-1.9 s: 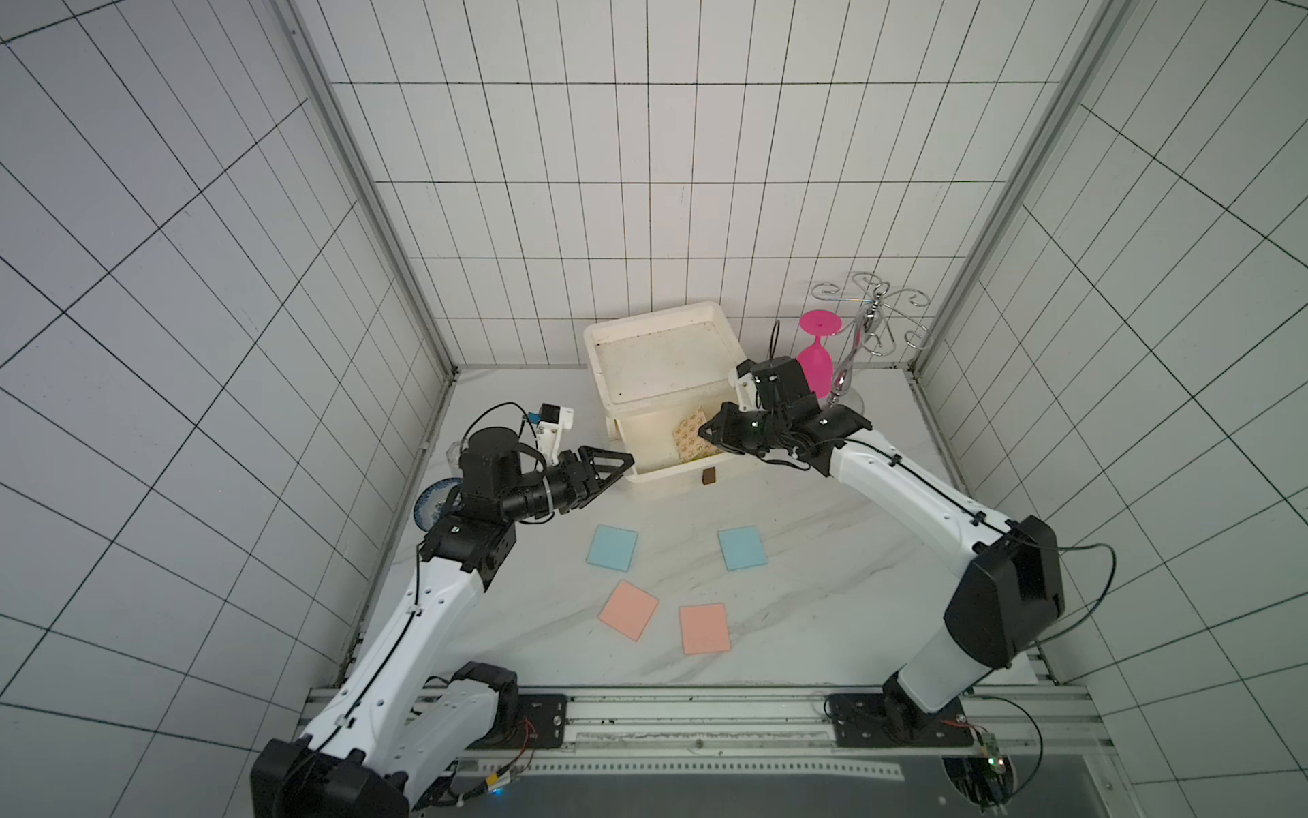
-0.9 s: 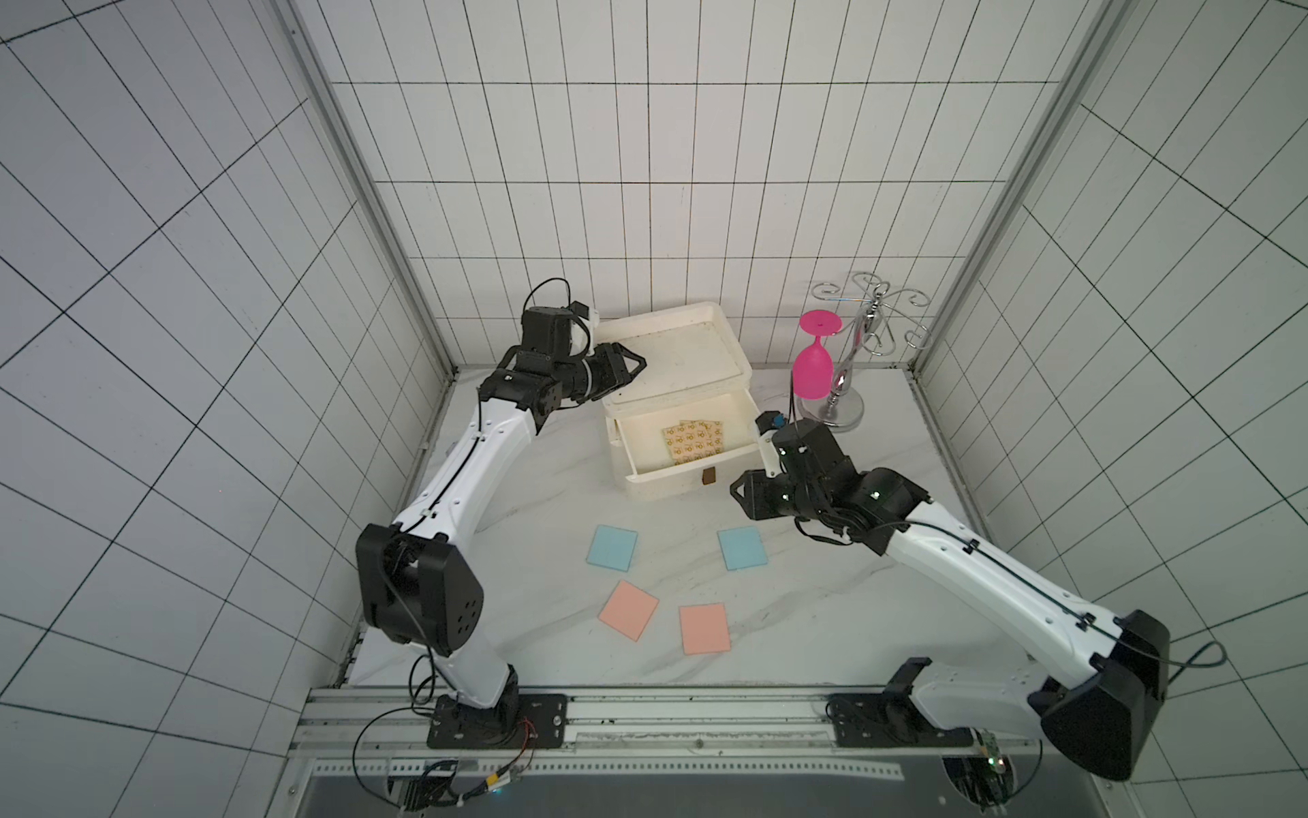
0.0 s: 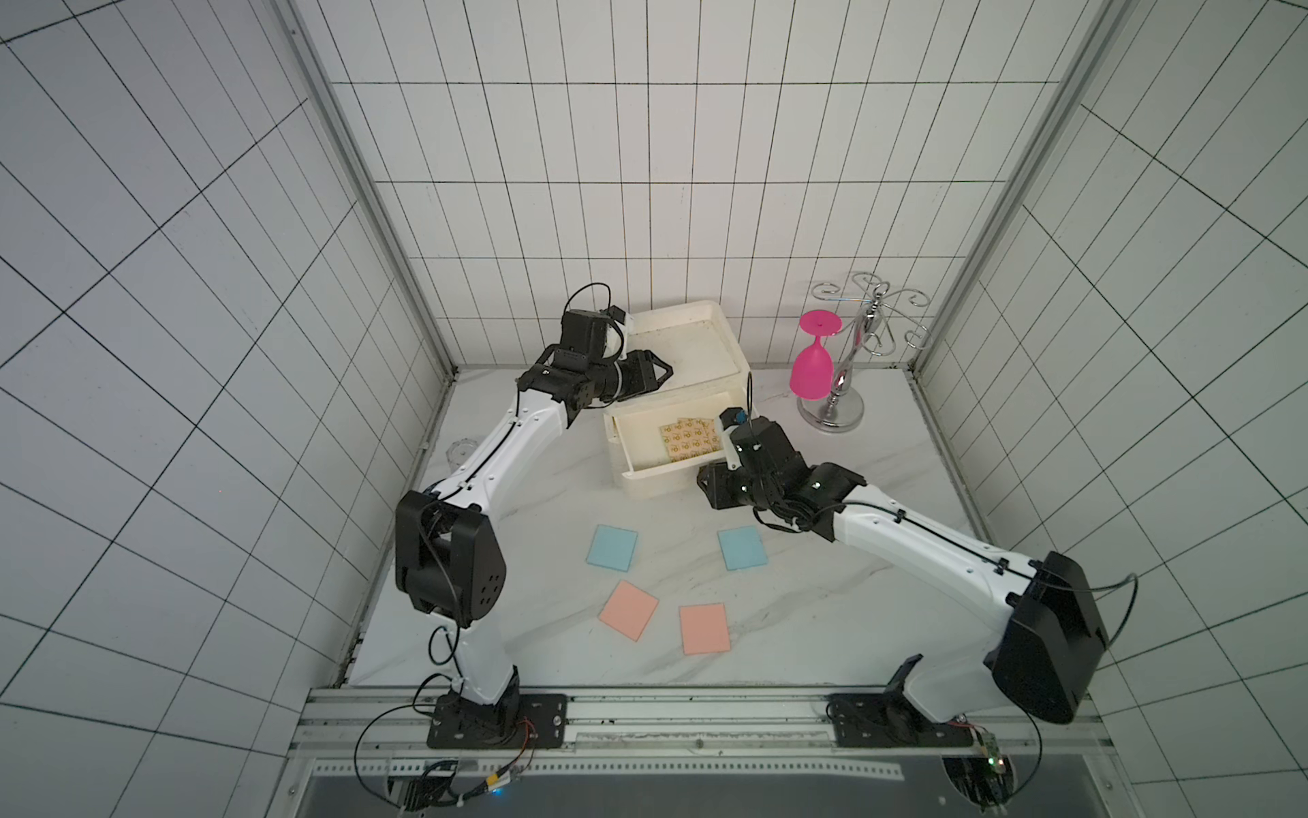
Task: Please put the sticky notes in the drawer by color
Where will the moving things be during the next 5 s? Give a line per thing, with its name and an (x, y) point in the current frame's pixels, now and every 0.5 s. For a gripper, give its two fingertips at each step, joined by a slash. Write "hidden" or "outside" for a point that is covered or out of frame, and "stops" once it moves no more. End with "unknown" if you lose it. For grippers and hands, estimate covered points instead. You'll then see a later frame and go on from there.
cream drawer with brown handle: (683, 438) (677, 427) (673, 416) (670, 402) stops
yellow patterned sticky note: (691, 436) (684, 422) (679, 410) (674, 395) hidden hidden hidden hidden hidden hidden hidden
robot's left gripper: (654, 379)/(673, 373) (654, 378)/(674, 372) (656, 379)/(675, 372) (650, 381)/(669, 374) (643, 382)/(662, 375) (630, 390)/(651, 383) (603, 422)/(626, 414) (607, 371)/(632, 362) (616, 368)/(642, 360) stops
robot's right gripper: (698, 478)/(713, 476) (685, 461)/(700, 460) (680, 445)/(694, 443) (677, 413)/(691, 412) (677, 409)/(692, 409) (688, 416)/(714, 414) (714, 494)/(745, 489) (679, 469)/(706, 464) (671, 435)/(690, 432) (680, 434)/(682, 434) (690, 459)/(693, 458)

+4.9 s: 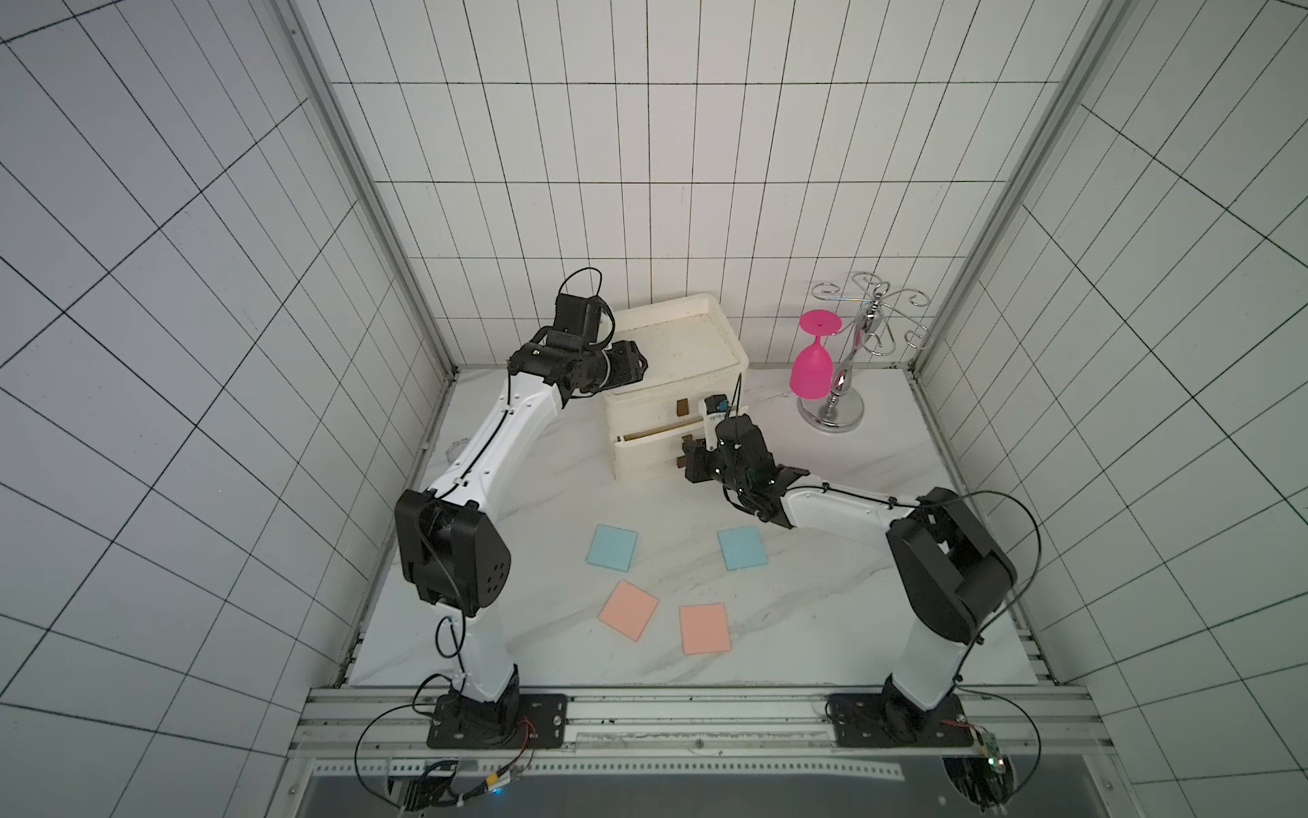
cream drawer with brown handle: (676, 431) (685, 449) stops
blue sticky note: (742, 546) (742, 546) (742, 546) (742, 546) (742, 546) (742, 546) (742, 546) hidden (756, 521) (746, 516) (737, 513)
robot's left gripper: (620, 372)/(646, 364) (622, 373)/(648, 366) (622, 377)/(649, 370) (587, 426)/(613, 418) (582, 485)/(607, 475) (585, 487)/(609, 476) (586, 487)/(610, 477) (586, 488)/(610, 477) (635, 487)/(654, 475) (712, 499)/(725, 484) (719, 497)/(730, 484)
robot's right gripper: (685, 443)/(687, 443) (700, 489)/(703, 489) (701, 488)/(731, 482) (734, 526)/(775, 522) (724, 554)/(767, 546) (717, 546)/(764, 539) (716, 555)/(764, 550) (730, 557)/(762, 554) (741, 541)/(773, 531) (732, 538)/(761, 522) (722, 531)/(750, 515)

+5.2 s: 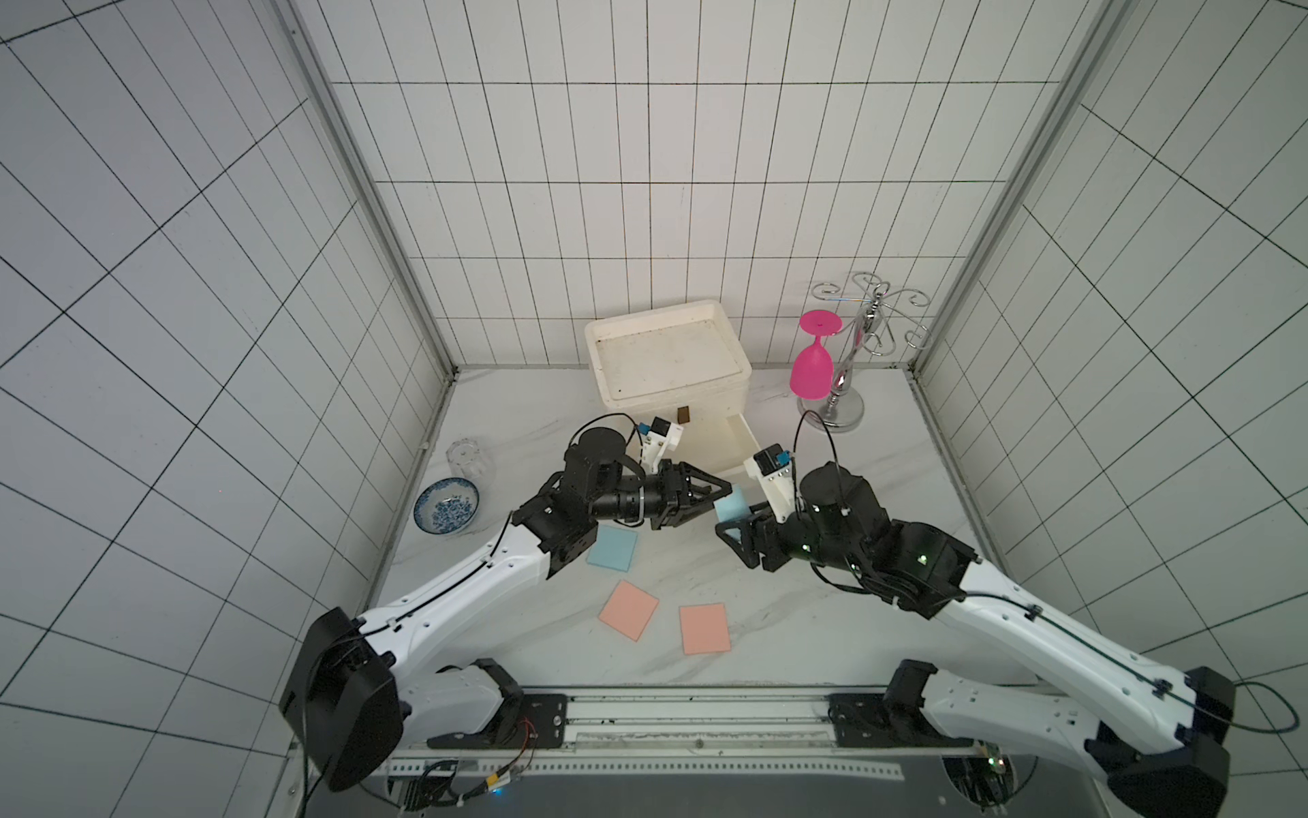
blue sticky note: (734, 513) (721, 491) (683, 468) (685, 465) (687, 460) (699, 451) (695, 444) (697, 461) stops
robot's left gripper: (722, 497)/(730, 488) (698, 472)/(699, 471) (659, 450)/(660, 448) (661, 444)/(661, 443) (659, 446)/(659, 440) (620, 459)/(628, 445) (610, 473)/(622, 460) (576, 511)/(603, 494) (579, 551)/(627, 540) (588, 543)/(637, 544) (589, 548)/(633, 554)
robot's right gripper: (716, 531)/(743, 515) (731, 508)/(766, 496) (710, 477)/(722, 485) (703, 461)/(704, 470) (705, 466)/(705, 467) (727, 454)/(729, 455) (705, 446)/(707, 447) (716, 444)/(741, 449) (748, 476)/(781, 475) (762, 500)/(796, 499) (763, 502)/(797, 501)

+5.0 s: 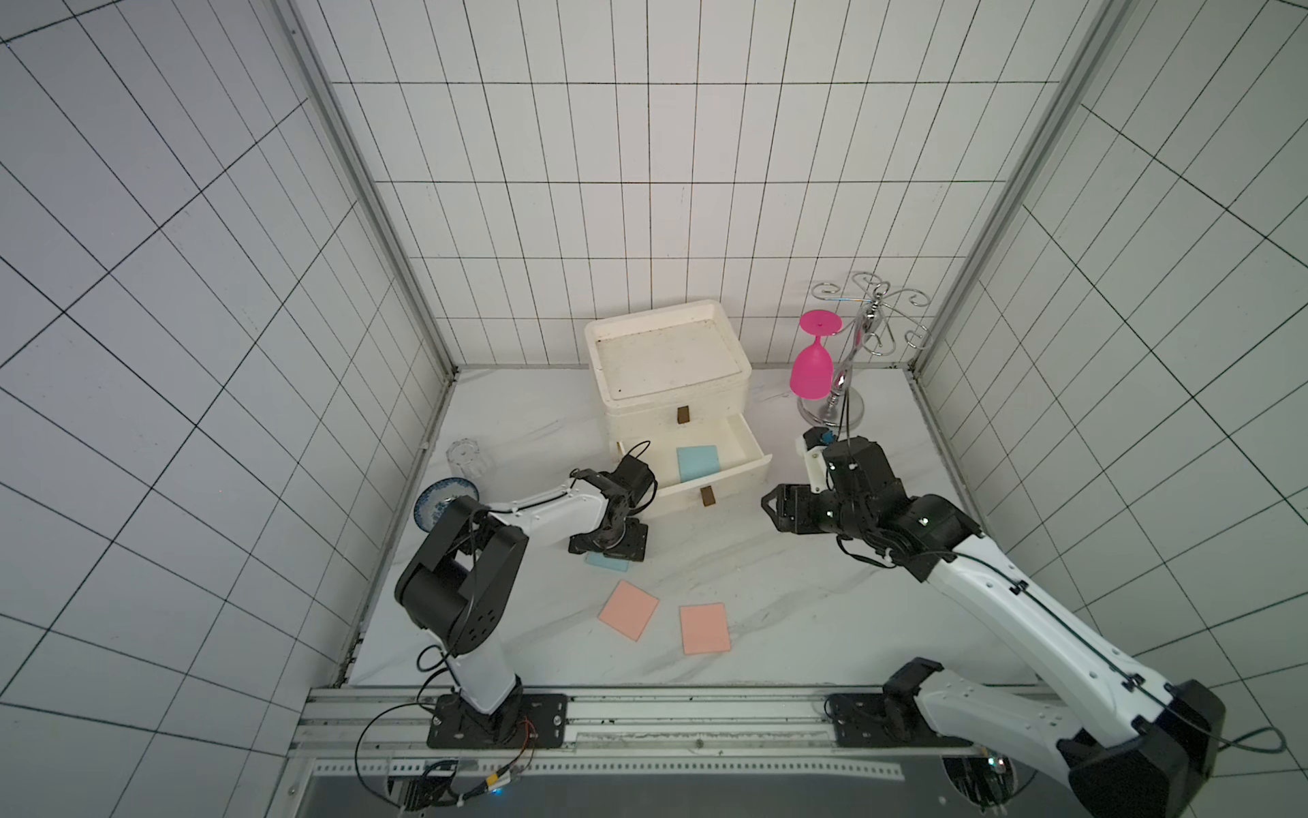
blue sticky note: (611, 546) (611, 546) hidden (650, 521) (661, 529) (672, 509) (696, 464) (703, 443) (698, 444) (701, 462) (701, 462)
robot's left gripper: (589, 548)/(633, 554) (590, 548)/(627, 553) (591, 500)/(631, 504) (635, 528)/(670, 549) (639, 527)/(673, 552) (637, 522)/(674, 551) (594, 483)/(648, 501) (589, 494)/(635, 486) (593, 499)/(637, 489) (590, 495)/(634, 483) (623, 358)/(664, 343)
robot's right gripper: (763, 502)/(797, 501) (766, 500)/(799, 500) (725, 507)/(751, 506) (682, 487)/(695, 491) (663, 515)/(674, 519) (664, 522)/(666, 522) (704, 466)/(707, 467) (711, 441)/(715, 443) (701, 434)/(705, 436) (723, 437)/(743, 440) (749, 483)/(768, 482)

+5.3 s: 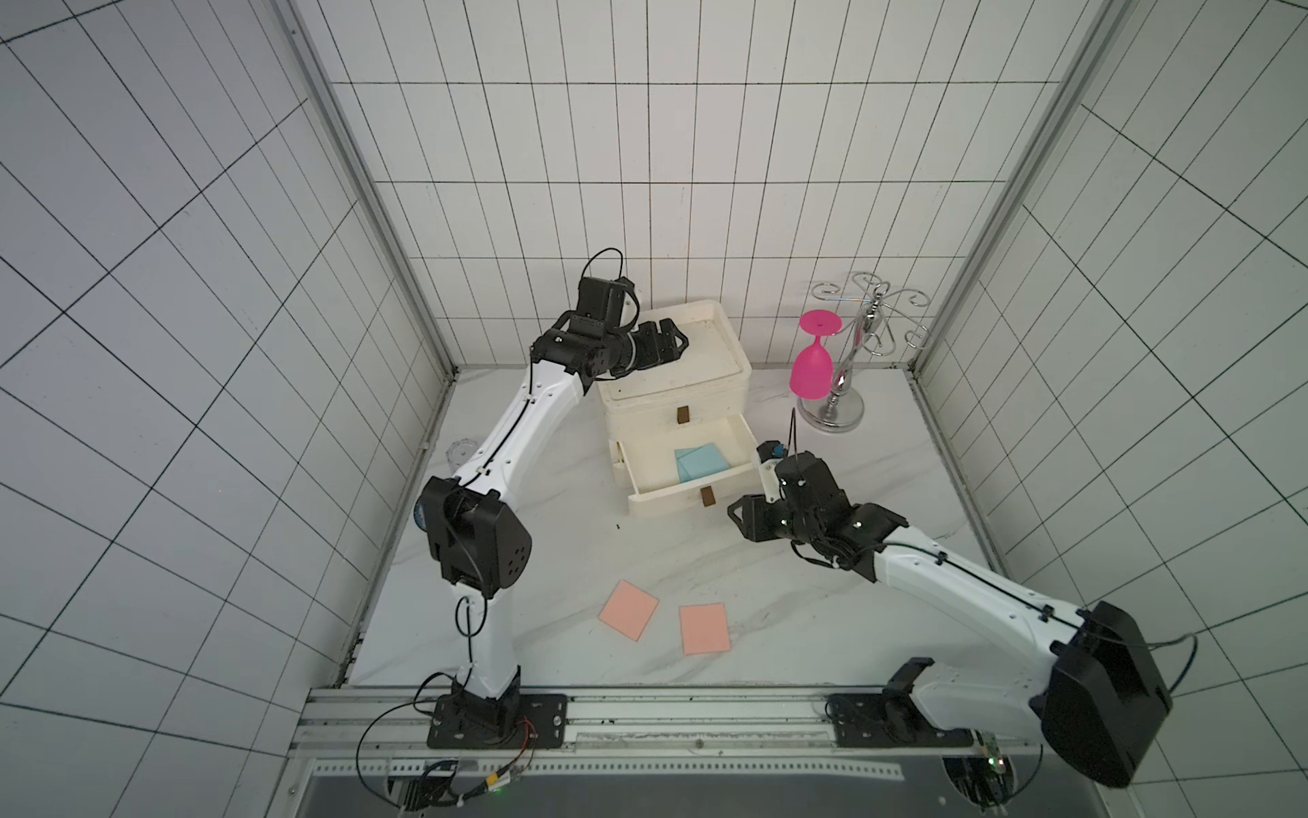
cream drawer cabinet: (670, 391) (670, 391) (670, 391) (660, 378) (646, 374) (639, 374) stops
cream drawer with brown handle: (674, 399) (674, 399) (674, 399) (666, 389) (656, 380) stops
cream drawer with brown handle: (689, 458) (686, 457) (681, 452) (668, 440) (664, 429) (670, 428) (664, 422) stops
blue sticky note: (697, 464) (694, 461) (691, 454) (679, 440) (679, 429) (684, 422) (677, 416) stops
blue sticky note: (701, 462) (698, 459) (693, 452) (681, 438) (681, 425) (686, 420) (679, 414) stops
robot's left gripper: (650, 355)/(689, 342) (657, 365)/(695, 355) (655, 367)/(693, 357) (645, 368)/(682, 358) (641, 369)/(679, 360) (647, 373)/(684, 364) (645, 373)/(682, 364) (621, 301)/(659, 285) (585, 306)/(622, 287) (587, 291)/(620, 277) (605, 292)/(638, 281)
robot's right gripper: (727, 512)/(746, 509) (697, 499)/(713, 498) (694, 487)/(696, 487) (682, 469)/(684, 468) (692, 454)/(694, 453) (710, 440)/(713, 441) (695, 435)/(699, 434) (690, 415)/(693, 415) (691, 404)/(698, 403) (734, 412)/(742, 412) (715, 422)/(721, 424)

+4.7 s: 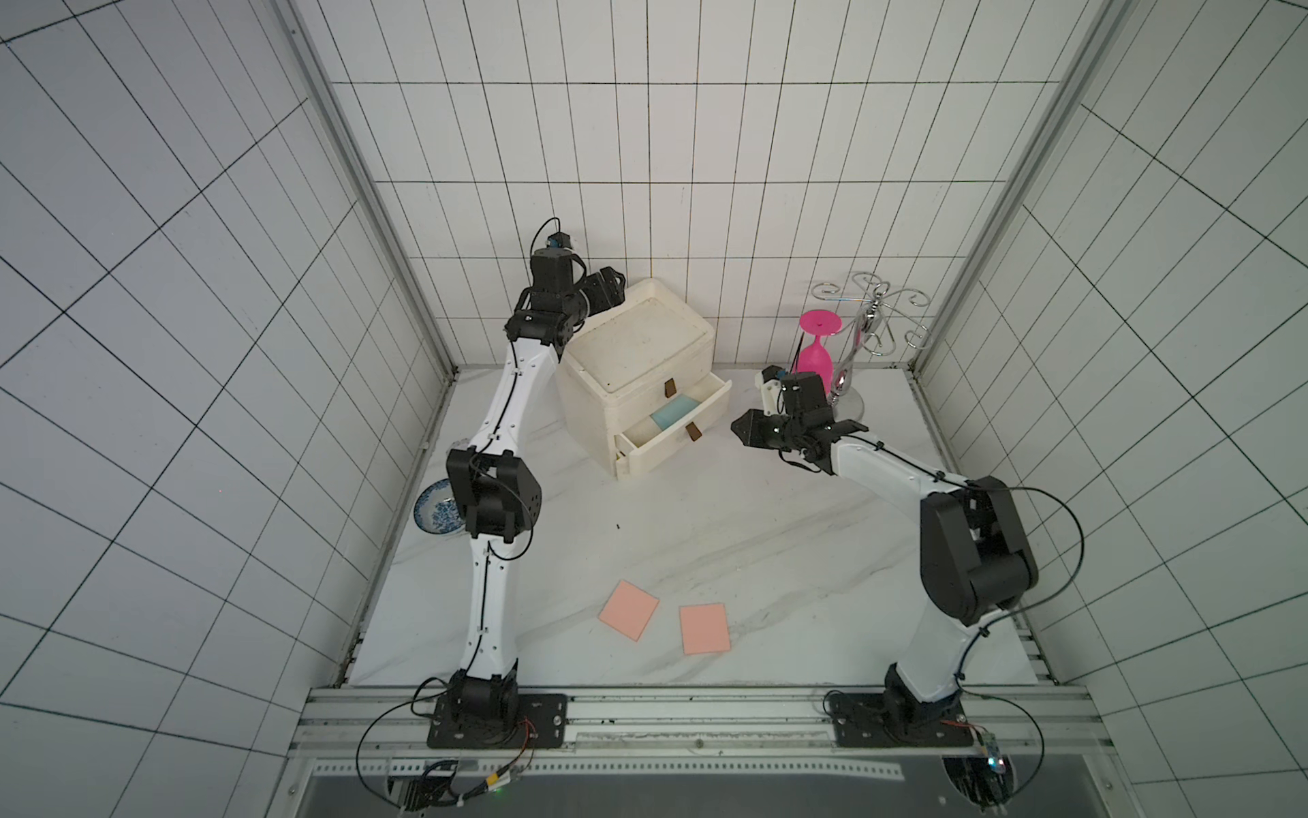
cream drawer cabinet: (634, 374) (634, 374) (634, 374) (634, 374) (634, 374) (634, 379) (634, 401) (634, 422) (638, 441) (648, 453) (658, 466)
cream drawer with brown handle: (650, 374) (650, 374) (650, 374) (650, 374) (650, 374) (651, 379) (655, 401) (660, 424) (666, 443) (674, 456) (683, 470)
cream drawer with brown handle: (660, 419) (657, 414) (653, 406) (652, 405) (652, 405) (653, 409) (658, 430) (663, 452) (669, 470) (676, 485) (683, 500)
robot's left gripper: (593, 291)/(626, 278) (613, 294)/(645, 285) (615, 302)/(647, 292) (564, 316)/(603, 295) (513, 431)/(539, 396) (503, 418)/(520, 382) (555, 369)/(566, 341) (605, 359)/(618, 335) (669, 371)/(683, 349) (656, 323)/(669, 301) (543, 412)/(569, 384)
robot's right gripper: (731, 425)/(738, 426) (700, 396)/(706, 398) (704, 388)/(717, 389) (708, 387)/(726, 389) (730, 327)/(748, 334) (717, 322)/(733, 330) (705, 320)/(720, 327) (706, 361)/(722, 367) (741, 405)/(762, 409) (772, 465)/(794, 462) (688, 578)/(706, 562)

